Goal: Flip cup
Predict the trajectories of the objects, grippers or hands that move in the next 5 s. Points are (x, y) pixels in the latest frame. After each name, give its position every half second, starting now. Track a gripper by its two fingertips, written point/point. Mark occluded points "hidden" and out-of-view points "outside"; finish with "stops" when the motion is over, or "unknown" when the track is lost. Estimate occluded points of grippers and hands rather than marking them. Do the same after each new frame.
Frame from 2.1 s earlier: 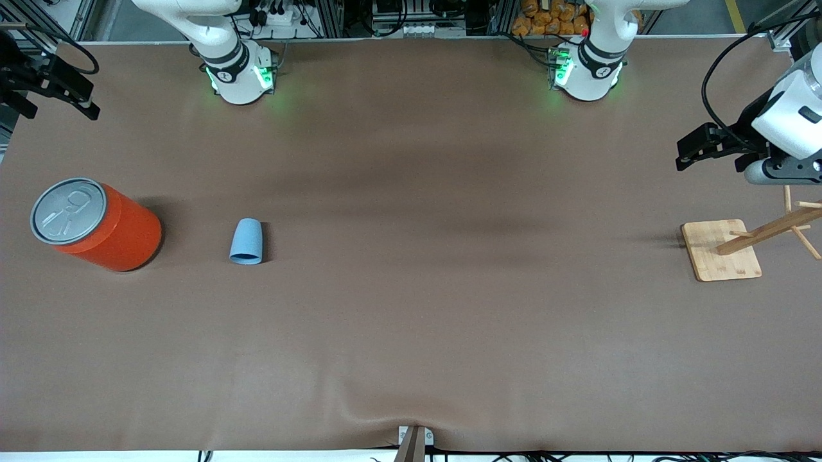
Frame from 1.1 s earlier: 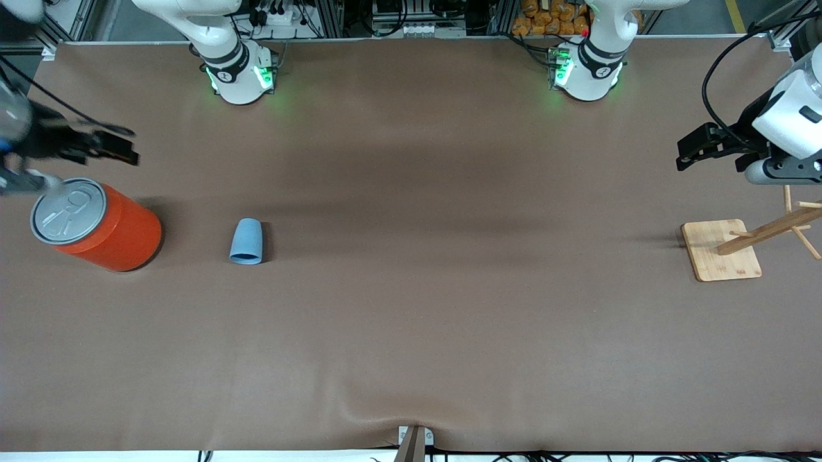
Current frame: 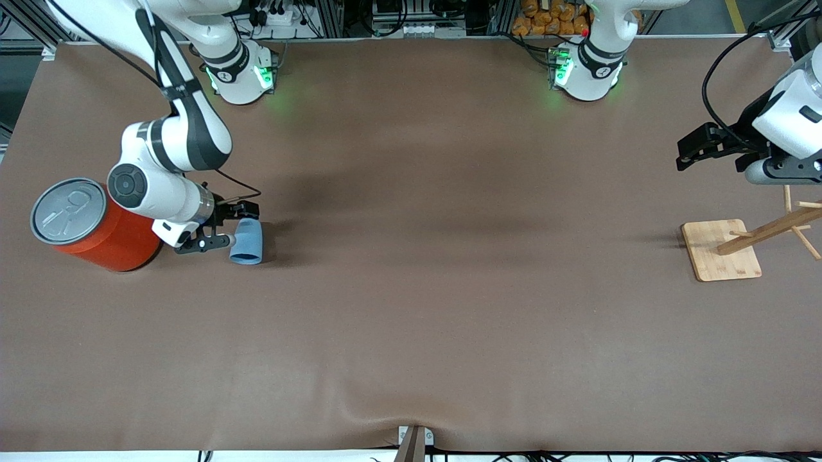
blue cup: (247, 241) (247, 242) (250, 244) (275, 249) (367, 259) (435, 247) (444, 240) (453, 234) (459, 230) stops
robot's left gripper: (680, 166)/(734, 167) (680, 166)/(734, 167) (680, 166)/(734, 167) (681, 166)/(735, 167) (681, 166)/(735, 167) (683, 167)/(737, 168) (706, 200)/(755, 194) (664, 246)/(698, 238) (616, 277)/(636, 265) (532, 250)/(555, 241) (485, 244)/(509, 235)
robot's right gripper: (221, 221)/(254, 215) (224, 236)/(256, 230) (233, 242)/(258, 238) (252, 247)/(278, 237) (354, 268)/(375, 244) (435, 255)/(441, 229) (454, 237)/(454, 214) (455, 241)/(455, 219) (455, 243)/(456, 215) (452, 242)/(455, 213) (424, 254)/(435, 219)

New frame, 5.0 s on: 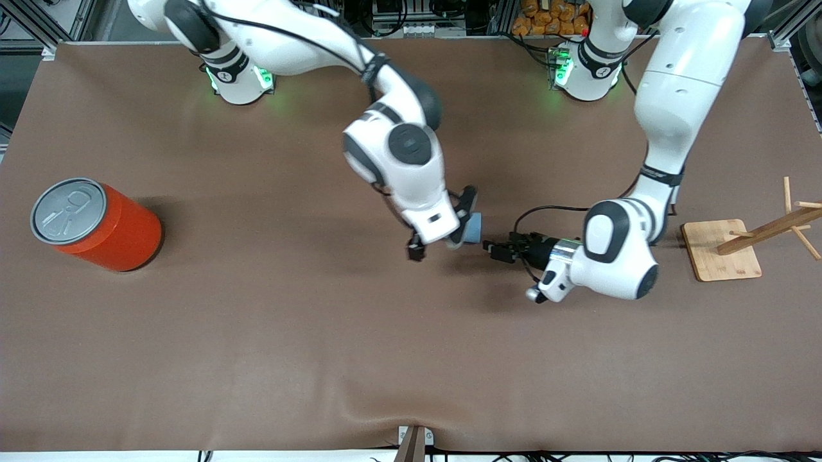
blue cup: (460, 227) (460, 225) (464, 221) (468, 216) (471, 213) hidden hidden hidden (591, 269) stops
robot's left gripper: (483, 244)/(507, 235) (460, 234)/(485, 225) (448, 232)/(473, 223) (448, 226)/(461, 221) (464, 226)/(467, 225) (538, 260)/(540, 259) (594, 289)/(596, 288) (579, 277)/(581, 276) (585, 282)/(606, 275) (641, 232)/(688, 227) (684, 199)/(735, 197)
robot's right gripper: (420, 255)/(432, 220) (300, 281)/(326, 244) (255, 286)/(280, 249) (233, 283)/(259, 245) (221, 279)/(246, 241) (161, 299)/(190, 261) (101, 236)/(147, 220) (88, 158)/(137, 162) (76, 132)/(126, 138) (65, 133)/(120, 138) (56, 137)/(111, 139)

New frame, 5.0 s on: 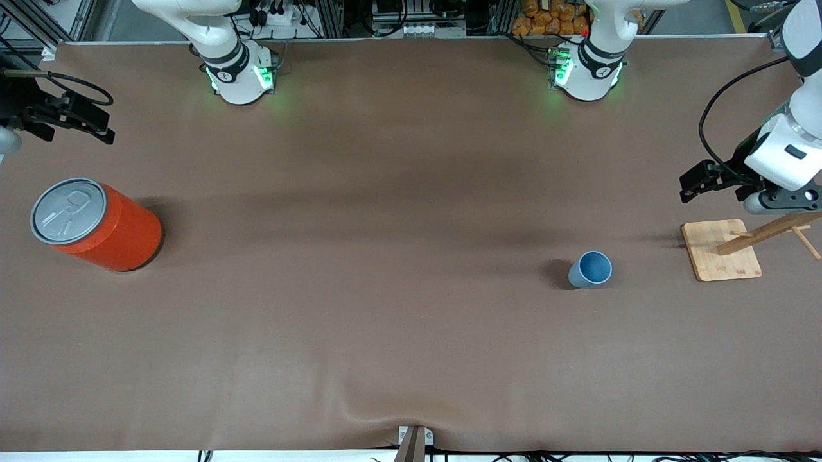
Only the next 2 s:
robot's left gripper: (684, 199)/(735, 197) (687, 189)/(741, 188) (691, 185)/(745, 185) (695, 177)/(750, 178) (693, 173)/(749, 176)

